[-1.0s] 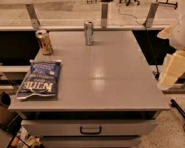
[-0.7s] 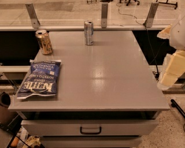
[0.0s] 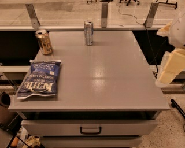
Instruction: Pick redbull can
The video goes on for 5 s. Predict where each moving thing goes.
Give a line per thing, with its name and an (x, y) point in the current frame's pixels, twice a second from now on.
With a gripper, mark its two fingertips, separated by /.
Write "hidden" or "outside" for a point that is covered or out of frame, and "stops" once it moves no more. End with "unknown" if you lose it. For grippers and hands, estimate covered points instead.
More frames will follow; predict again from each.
robot gripper: (159, 86)/(158, 80) (142, 70)/(143, 66) (126, 54)/(129, 50) (121, 49)/(123, 45) (112, 47)/(115, 43) (103, 47)/(105, 43) (96, 44)/(99, 40) (92, 41)/(95, 37) (90, 40)/(93, 36) (86, 38)/(88, 34) (81, 37)/(84, 33)

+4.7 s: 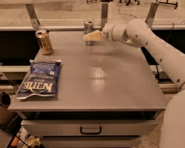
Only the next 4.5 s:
silver and blue Red Bull can: (89, 33) (89, 33) (89, 33) (87, 33) (86, 34) (86, 34) (86, 31) (86, 27) (87, 18) (88, 10)
robot gripper: (84, 38)/(86, 34) (80, 36)/(83, 32) (79, 34)/(82, 32) (80, 32)/(82, 30) (80, 31)/(82, 29) (80, 31)/(82, 29) (80, 29)/(82, 27) (80, 24)/(82, 22) (80, 15)/(82, 13) (81, 7)/(83, 5)

